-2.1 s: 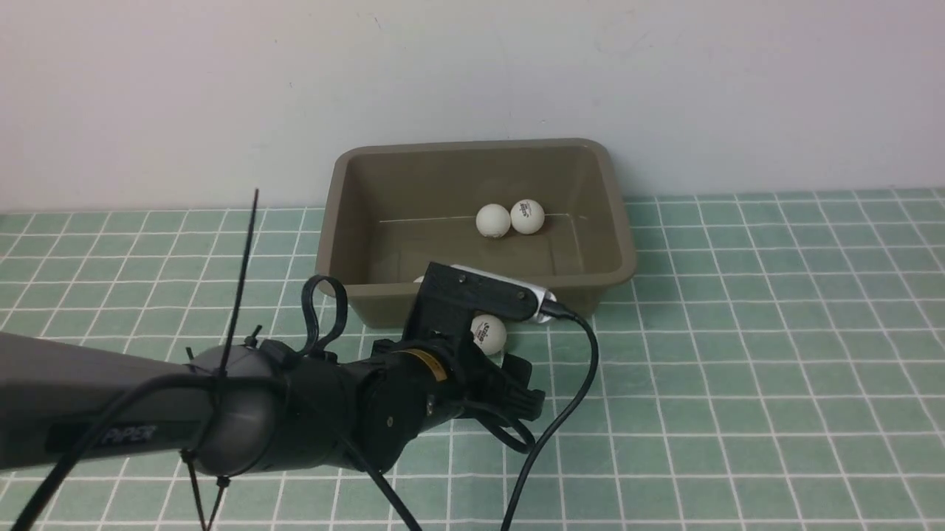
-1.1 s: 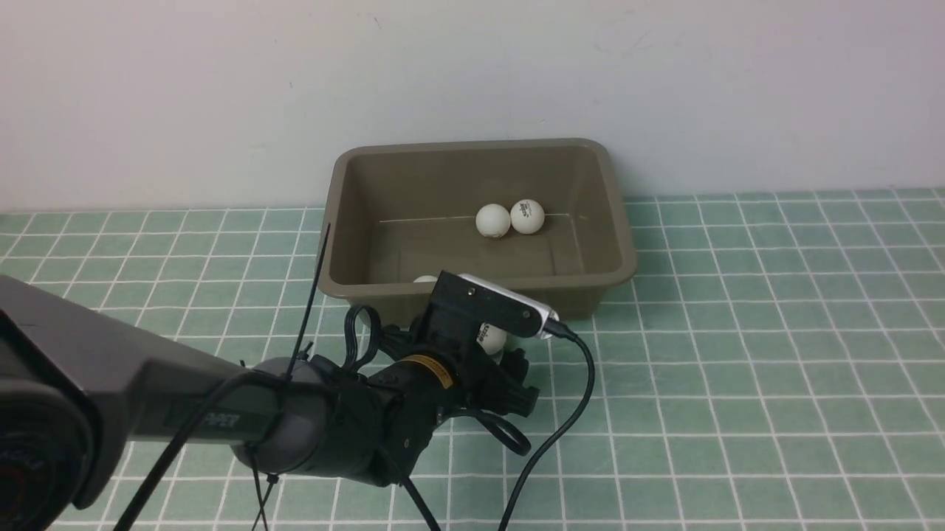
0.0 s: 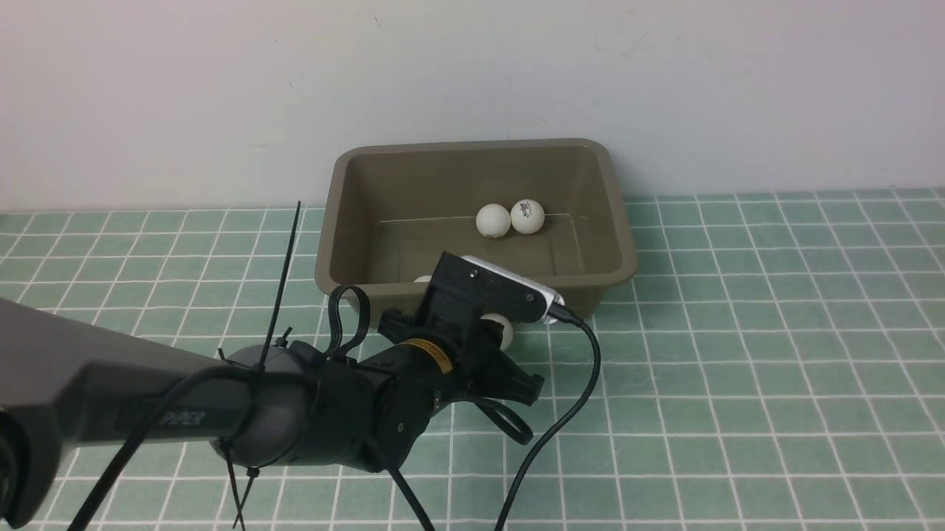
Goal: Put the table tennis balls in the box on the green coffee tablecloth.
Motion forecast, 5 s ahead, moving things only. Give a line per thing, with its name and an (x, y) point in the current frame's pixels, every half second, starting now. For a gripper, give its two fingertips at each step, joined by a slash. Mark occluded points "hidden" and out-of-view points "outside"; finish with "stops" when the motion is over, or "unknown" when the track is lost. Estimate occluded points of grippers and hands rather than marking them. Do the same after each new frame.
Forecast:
white table tennis ball: (495, 332) (494, 333) (493, 333) (494, 332) (496, 331) (499, 331) (501, 332) (503, 335) (489, 269) (450, 213) (396, 214)
robot's left gripper: (508, 342)/(508, 342) (490, 361)/(526, 378) (480, 346)/(532, 357) (494, 333)/(542, 344) (493, 335)/(540, 348) (496, 333)/(542, 347) (501, 337)/(541, 350) (507, 343)/(541, 357) (528, 308)/(566, 327) (406, 217)/(438, 236) (389, 174)/(439, 198)

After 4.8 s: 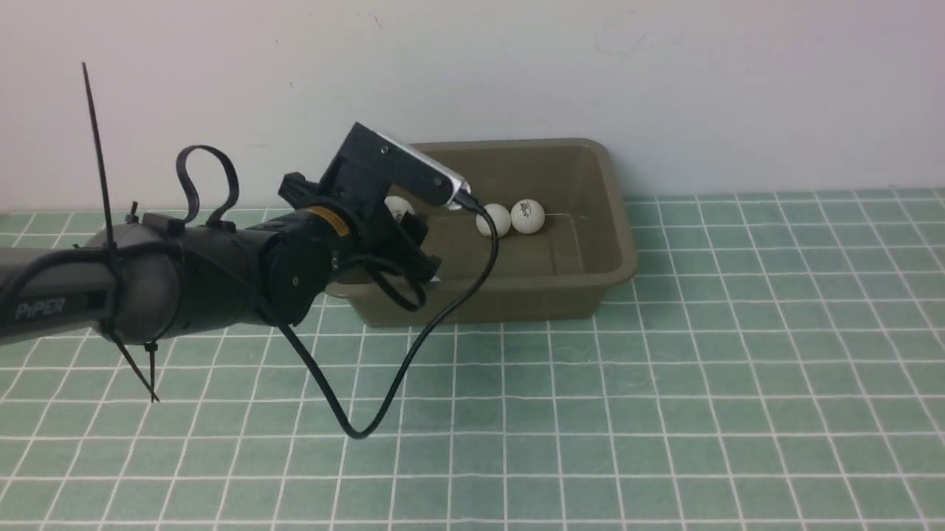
white table tennis ball: (396, 214) hidden (390, 233) (390, 252) (385, 274) (379, 291) hidden hidden hidden hidden hidden
robot's left gripper: (390, 192)/(433, 217) (395, 169)/(444, 192) (311, 279)/(344, 304) (172, 239)/(199, 255) (199, 228)/(226, 243) (242, 224)/(267, 238) (258, 217)/(282, 231) (262, 208)/(287, 222) (268, 206)/(293, 219) stops

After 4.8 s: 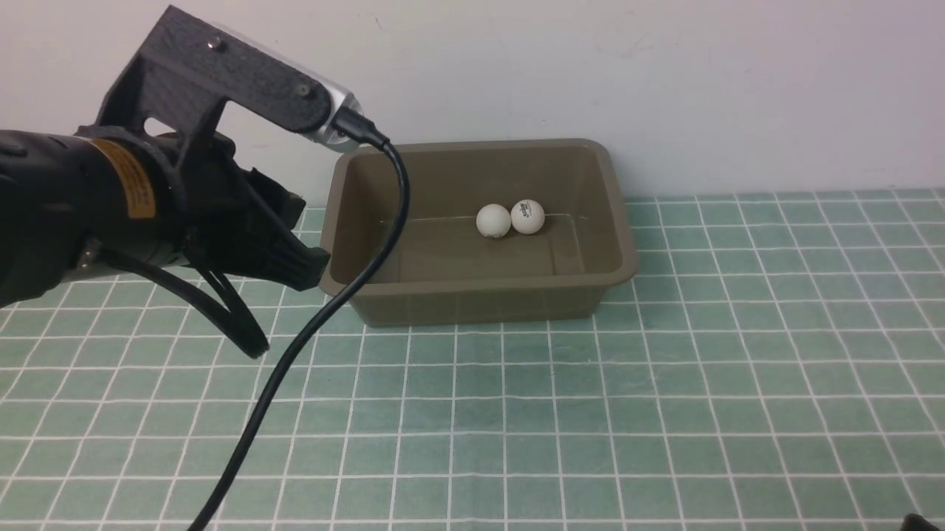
robot's left gripper: (272, 200)/(296, 214) (271, 201)/(296, 214) outside/(8, 267) outside outside/(12, 513) outside outside outside outside outside outside

